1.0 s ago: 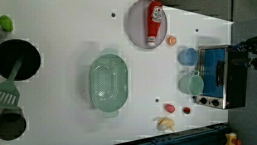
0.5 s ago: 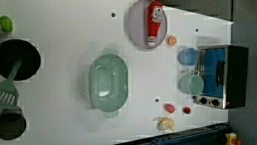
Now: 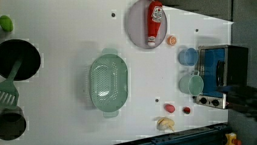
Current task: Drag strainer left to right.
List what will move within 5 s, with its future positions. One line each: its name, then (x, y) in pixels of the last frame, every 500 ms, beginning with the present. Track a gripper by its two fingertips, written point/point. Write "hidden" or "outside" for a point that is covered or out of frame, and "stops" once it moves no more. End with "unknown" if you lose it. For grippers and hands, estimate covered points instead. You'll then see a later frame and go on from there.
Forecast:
green oval strainer: (108, 83) (108, 83) (108, 83) (108, 83) (109, 83) (110, 83) (118, 83) (134, 83) (148, 81) (161, 78) (170, 78)
black robot gripper: (216, 89)/(226, 106) (137, 98)/(154, 114) (114, 82)/(123, 102) (108, 81)/(112, 101) (108, 81)/(110, 99) (114, 76)/(116, 95) (123, 74)/(125, 93) (138, 74)/(139, 92) (151, 72)/(151, 89) (163, 70)/(164, 86) (173, 70)/(174, 86)

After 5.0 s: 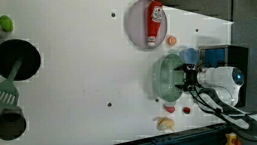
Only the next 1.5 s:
black robot gripper: (174, 69)/(175, 86) (169, 73)/(173, 89) (195, 69)/(202, 86) (237, 73)/(246, 94)

